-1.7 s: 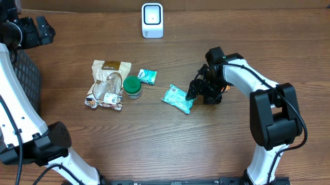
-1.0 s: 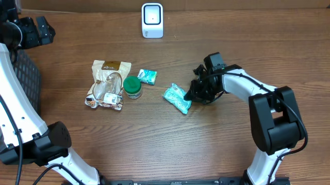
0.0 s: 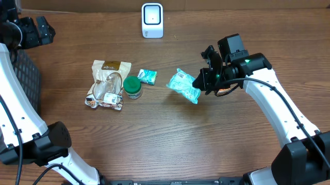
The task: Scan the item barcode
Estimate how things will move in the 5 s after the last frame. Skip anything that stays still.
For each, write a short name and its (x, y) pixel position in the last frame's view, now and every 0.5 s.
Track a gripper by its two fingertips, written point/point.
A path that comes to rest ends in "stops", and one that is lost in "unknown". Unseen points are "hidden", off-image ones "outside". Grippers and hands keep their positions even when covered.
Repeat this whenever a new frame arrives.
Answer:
large teal wipes packet: (184, 86) hidden (173, 4) (169, 7) hidden hidden (202, 79) (215, 82) (218, 82) stops
small orange packet: (221, 85) hidden (221, 85) (221, 85) hidden hidden (221, 85) (225, 87) (227, 88) stops
robot's right gripper: (196, 85)/(196, 85) (187, 14)/(187, 14) (175, 0)/(175, 0) (167, 10)/(167, 10) (177, 10)/(177, 10) (203, 52)/(203, 52) (212, 78)/(212, 78) (227, 83)/(235, 86) (217, 51)/(231, 56) (164, 59)/(180, 63) (152, 76)/(159, 77)

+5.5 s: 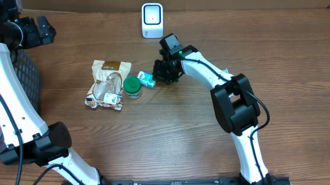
small teal tissue pack: (146, 80) (158, 84) (168, 85) (172, 73) (176, 61) (180, 52) (180, 50) (180, 53) (176, 51) (166, 34) (156, 18)
robot's right gripper: (156, 79)/(156, 79) (173, 84)/(182, 85) (172, 86)/(176, 84) (170, 91)/(170, 91) (186, 66)/(186, 66) (187, 57)/(187, 57) (187, 57)/(187, 57) (187, 57)/(187, 57) (183, 50)/(183, 50) (185, 12)/(185, 12) (167, 9)/(167, 9)

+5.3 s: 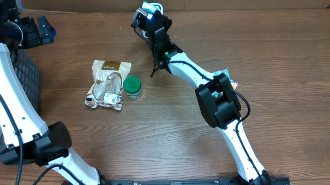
small teal tissue pack: (151, 8) hidden (206, 43) (220, 56) (234, 68) (242, 76) stops
white jar with green lid: (133, 87) (133, 87) (133, 87) (133, 87) (133, 87) (133, 87) hidden hidden (136, 89) (148, 84) (165, 67)
robot's right gripper: (159, 13)/(159, 13) (162, 18)/(162, 18) (214, 49)/(214, 49) (242, 77)/(242, 77) (240, 79)/(252, 85) (157, 63)/(181, 59) (126, 91)/(146, 77) (125, 92)/(143, 77) (128, 88)/(140, 78) (139, 91)/(148, 82) (172, 63)/(173, 52)

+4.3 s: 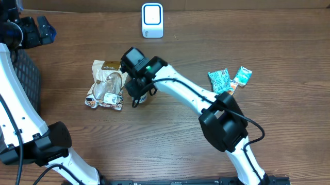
white jar with green lid: (139, 92) (161, 73) (167, 57) (157, 29) (156, 4) (156, 7) (173, 30) (205, 51) (233, 59) stops
robot's right gripper: (133, 94)/(143, 84) (163, 71)/(165, 63) (172, 62)/(172, 50) (152, 27)/(163, 13) (155, 9)/outside (155, 16)/(156, 4) (153, 20)/(165, 9) (219, 51)/(233, 51) (226, 59)/(240, 58) (222, 46)/(246, 46) (145, 59)/(164, 58)

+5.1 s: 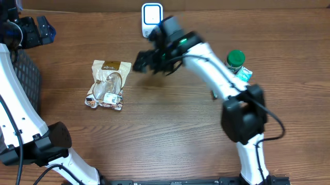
beige and brown food pouch: (108, 85) (108, 85) (109, 85) (144, 89) (144, 89) (146, 85) (148, 79) (146, 76) stops
robot's right gripper: (134, 72)/(152, 71) (109, 102)/(124, 99) (124, 104)/(124, 104) (166, 96)/(175, 92) (141, 90)/(149, 87) (138, 118)/(145, 115) (174, 88)/(183, 85) (163, 71)/(175, 69) stops

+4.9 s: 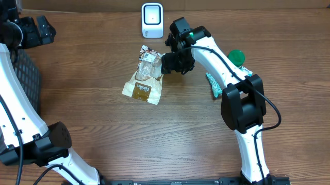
beige and brown food pouch: (146, 76) (146, 76) (146, 76) (146, 76) (146, 76) (145, 77) (145, 81) (144, 81) (142, 81) (142, 81) (146, 81)
robot's left gripper: (20, 41)/(52, 33) (93, 47)/(93, 47) (140, 69)/(140, 69) (146, 76)/(146, 76) (149, 77)/(149, 77) (150, 78)/(150, 78) (129, 71)/(129, 71) (139, 78)/(139, 78) (140, 80)/(140, 80) (137, 82)/(137, 82) (73, 38)/(81, 37)
robot's right gripper: (164, 72)/(177, 70) (166, 68)/(179, 68) (164, 70)/(177, 72) (162, 75)/(172, 78) (157, 72)/(166, 76) (155, 73)/(156, 74) (158, 78)/(158, 78) (159, 78)/(159, 78) (149, 76)/(156, 79) (147, 81)/(147, 81) (154, 80)/(154, 80)

